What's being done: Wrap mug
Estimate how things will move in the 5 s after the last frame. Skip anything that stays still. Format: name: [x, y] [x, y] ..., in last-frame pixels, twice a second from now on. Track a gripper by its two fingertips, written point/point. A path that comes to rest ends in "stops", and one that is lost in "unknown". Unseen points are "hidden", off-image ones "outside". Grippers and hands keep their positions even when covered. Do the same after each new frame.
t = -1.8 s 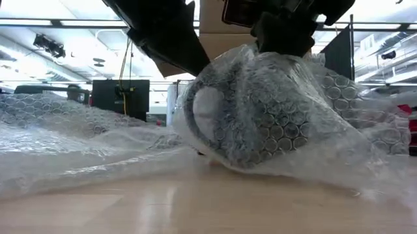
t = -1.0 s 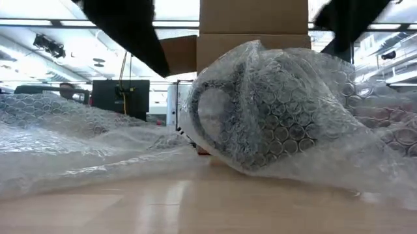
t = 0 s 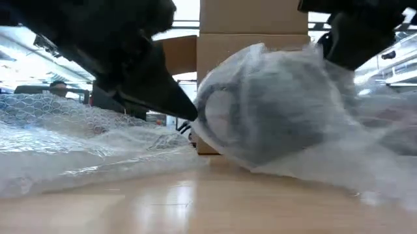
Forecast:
bubble wrap sheet: [306, 122] [298, 116] [290, 110] [285, 110] [277, 110] [272, 110] [280, 106] [290, 104] [293, 101] stops
left gripper: [196, 118]/[147, 116] [194, 92]/[161, 87] [192, 66]/[175, 58] [207, 4]/[172, 30] [233, 23]/[173, 56] [221, 36]/[165, 73] [221, 105]/[167, 111] [205, 124]/[194, 123] [202, 73]/[185, 77] [233, 22]/[176, 49] [244, 54]/[186, 73]
right gripper: [327, 77]/[334, 79] [346, 64]/[356, 71] [365, 52]/[378, 62] [361, 51]/[367, 56] [335, 51]/[341, 55] [293, 41]/[300, 45] [271, 32]/[277, 36] [263, 52]/[270, 54] [266, 57]/[274, 58] [274, 62]/[281, 63] [266, 61]/[274, 62]

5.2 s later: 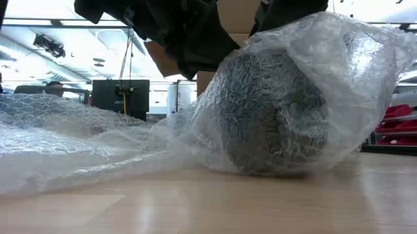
left gripper: [246, 58]/[190, 79] [242, 29]/[184, 46] [254, 31]/[186, 53] [255, 44]/[185, 58] [253, 49]/[183, 60] [252, 53]/[182, 63] [251, 56]/[180, 66] [173, 0]/[126, 9] [192, 18]/[125, 21] [194, 72]/[138, 60] [215, 100]/[140, 75]
right gripper: [261, 60]/[269, 62] [262, 64]/[270, 66] [264, 69]/[273, 70] [262, 66]/[272, 67] [264, 64]/[275, 65] [267, 62]/[280, 63] [270, 60]/[285, 61] [275, 75]/[285, 77] [272, 40]/[284, 42] [278, 60]/[288, 61] [279, 69]/[288, 70]

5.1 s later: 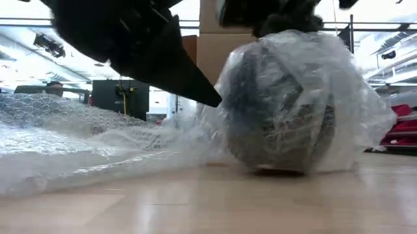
dark green mug: [280, 107] [285, 112] [288, 113] [289, 114] [291, 114] [295, 113] [296, 113] [293, 114] [294, 115] stops
bubble wrap sheet: [292, 106] [305, 109] [308, 110] [310, 110] [310, 110] [309, 109] [309, 109] [313, 110] [316, 110] [317, 113] [319, 114]
left gripper: [220, 105]/[140, 77] [228, 99]/[143, 73] [226, 107]/[136, 80] [225, 111]/[133, 82] [227, 109]/[137, 80] [227, 109]/[139, 80] [228, 108]/[140, 80] [234, 101]/[147, 76] [237, 103]/[143, 88] [239, 106]/[134, 88] [224, 75]/[124, 57]
right gripper: [279, 70]/[288, 72] [268, 30]/[279, 34] [279, 53]/[290, 54] [285, 63]/[298, 63] [282, 58]/[299, 58] [279, 58]/[297, 58] [275, 60]/[294, 60] [269, 61]/[287, 61] [275, 20]/[294, 27] [293, 44]/[311, 52] [291, 65]/[300, 77]

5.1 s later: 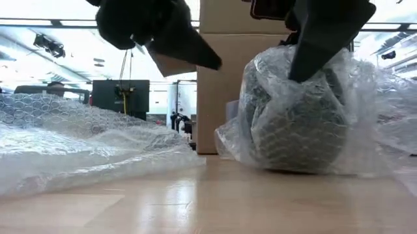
bubble wrap sheet: [319, 114] [315, 108] hidden hidden hidden hidden [220, 3] [212, 7] [225, 14] hidden hidden
open cardboard box: [253, 81] [253, 81] [253, 81] [253, 81] [253, 81] [266, 79] [274, 77] [274, 77] [275, 77] [292, 77] [305, 77]
light gray mug: [256, 129] [256, 129] [256, 129] [256, 129] [256, 129] [256, 129] [266, 127] stops
left gripper: [220, 67]/[123, 49] [189, 46]/[111, 39] [170, 19]/[93, 8] [158, 18]/[79, 0] [159, 43]/[65, 12] [137, 81]/[34, 70] [145, 80]/[72, 81] [164, 81]/[90, 78] [156, 92]/[81, 91] [165, 93]/[92, 95] [176, 95]/[108, 93]
right gripper: [290, 68]/[296, 81] [283, 59]/[288, 67] outside outside outside outside outside outside outside outside outside

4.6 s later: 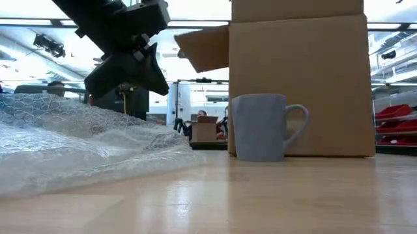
open cardboard box: [295, 77] [307, 77] [306, 77] [306, 77] [309, 77] [312, 77] [315, 77] stops
left gripper: [167, 94]/[94, 96] [178, 95]/[111, 92] [178, 96]/[111, 93] [171, 99]/[103, 96] [167, 100]/[98, 97] [165, 99]/[96, 96] [163, 98]/[94, 95] [150, 80]/[75, 69] [133, 34]/[57, 25] outside [31, 25]/[0, 38]

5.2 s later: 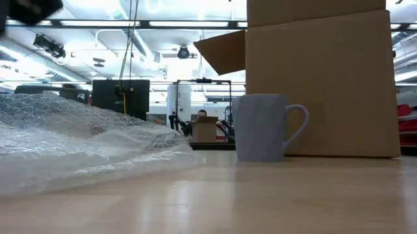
bubble wrap sheet: [81, 144] [82, 144] [83, 144] [84, 144] [84, 144] [81, 142] [91, 128] [111, 107] [132, 85] [137, 77] [135, 77]
left gripper: [31, 25]/[0, 38] [66, 62]/[44, 61] [101, 99]/[88, 84] [125, 99]/[116, 73] [81, 87]/[73, 73] [20, 86]/[18, 85] [13, 65]/[12, 65] [35, 38]/[33, 38] [56, 11]/[53, 11] [60, 5]/[56, 7] [55, 12]/[50, 16]
right gripper: outside outside outside outside [171, 57]/[238, 28] [148, 123]/[203, 99] [167, 123]/[193, 116] [180, 89]/[198, 87] [193, 56]/[203, 57] [199, 39]/[205, 42] [199, 40]/[205, 44]

